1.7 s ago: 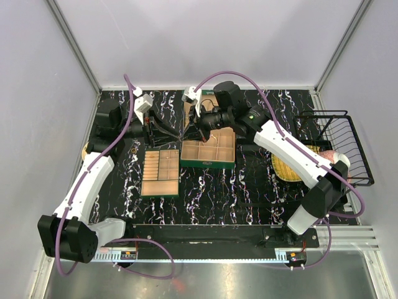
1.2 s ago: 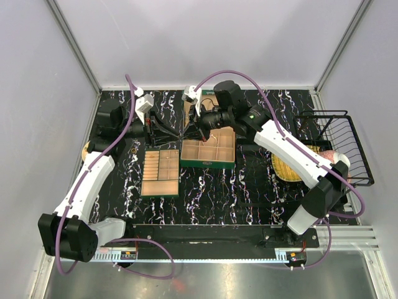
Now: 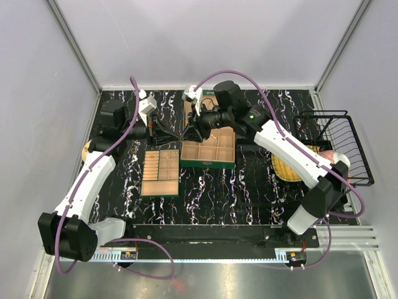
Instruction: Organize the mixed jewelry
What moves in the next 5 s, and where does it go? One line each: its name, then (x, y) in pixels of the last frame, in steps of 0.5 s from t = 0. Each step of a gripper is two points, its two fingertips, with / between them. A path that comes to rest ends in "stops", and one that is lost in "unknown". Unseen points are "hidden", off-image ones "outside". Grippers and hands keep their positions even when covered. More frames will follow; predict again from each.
small gold ring: (181, 139) hidden hidden hidden hidden hidden hidden hidden hidden (150, 168) (150, 168)
robot's left gripper: (181, 138)/(181, 138) (167, 135)/(167, 135) (148, 155)/(148, 155) (146, 158)/(146, 158) (150, 159)/(150, 159) (150, 160)/(150, 160) (151, 161)/(151, 161) (152, 162)/(152, 162) (150, 165)/(150, 166) (148, 162)/(150, 168) (140, 151)/(144, 158)
robot's right gripper: (181, 138)/(183, 133) (189, 131)/(192, 124) (224, 126)/(228, 121) (234, 133)/(238, 129) stops

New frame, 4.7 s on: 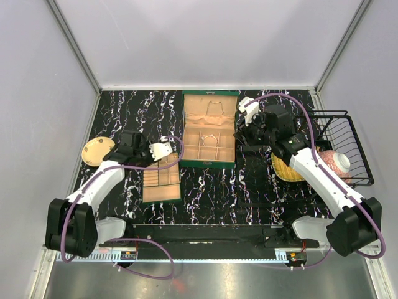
robot's left gripper: (147, 155)/(149, 161) (134, 146)/(139, 152) (131, 145)/(135, 149) (134, 151)/(137, 154) stops

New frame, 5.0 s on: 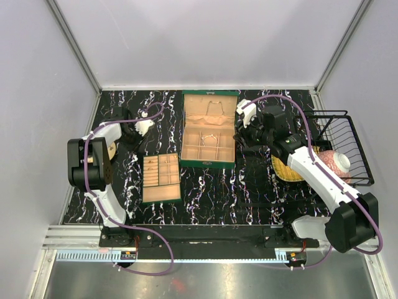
small gold ring: (134, 150) (134, 150) (134, 150) (134, 150) (134, 150) (137, 148) (150, 145) (167, 144) (171, 147) (171, 149) hidden
robot's left gripper: (135, 149)/(137, 151) (135, 150)/(138, 152) (135, 150)/(138, 152) (136, 150)/(138, 152) (137, 151)/(137, 151) (138, 147)/(138, 147) (151, 147)/(151, 147) (167, 143)/(167, 143) (171, 147)/(171, 147) (171, 150)/(171, 150) (171, 152)/(171, 152)
robot's right gripper: (234, 136)/(238, 132) (234, 136)/(238, 132) (234, 136)/(238, 132) (234, 137)/(238, 132) (234, 137)/(238, 132) (234, 137)/(238, 132) (229, 134)/(233, 129) (205, 140)/(208, 129) (191, 147)/(192, 132) (180, 154)/(178, 138) (174, 157)/(172, 144)

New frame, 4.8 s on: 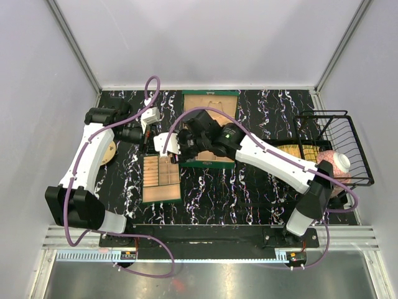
robot's left gripper: (171, 152)/(171, 152) (171, 152)/(171, 152) (171, 153)/(171, 153) (171, 153)/(171, 153) (171, 152)/(171, 155) (167, 153)/(168, 159) (166, 143)/(169, 152) (169, 143)/(171, 154) (171, 145)/(173, 153) (173, 149)/(174, 153) (174, 151)/(174, 152)
robot's right gripper: (176, 156)/(174, 142) (174, 156)/(172, 146) (174, 154)/(173, 149) (174, 152)/(174, 152) (175, 153)/(175, 153) (179, 153)/(179, 153) (179, 157)/(179, 157) (178, 153)/(178, 153) stops

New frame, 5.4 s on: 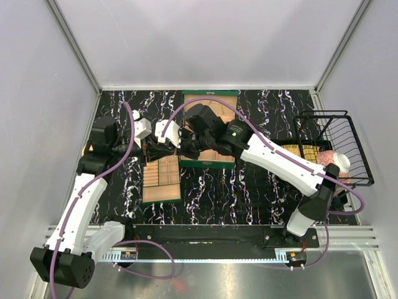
small gold ring: (175, 152) (171, 150) (162, 146) (153, 165) (149, 172) (149, 174) stops
robot's left gripper: (174, 152)/(174, 152) (175, 150)/(175, 150) (161, 147)/(161, 147) (152, 165)/(152, 165) (149, 171)/(149, 171) (150, 174)/(150, 174) stops
robot's right gripper: (176, 152)/(176, 152) (176, 155)/(178, 147) (192, 149)/(194, 140) (208, 158)/(211, 150) stops

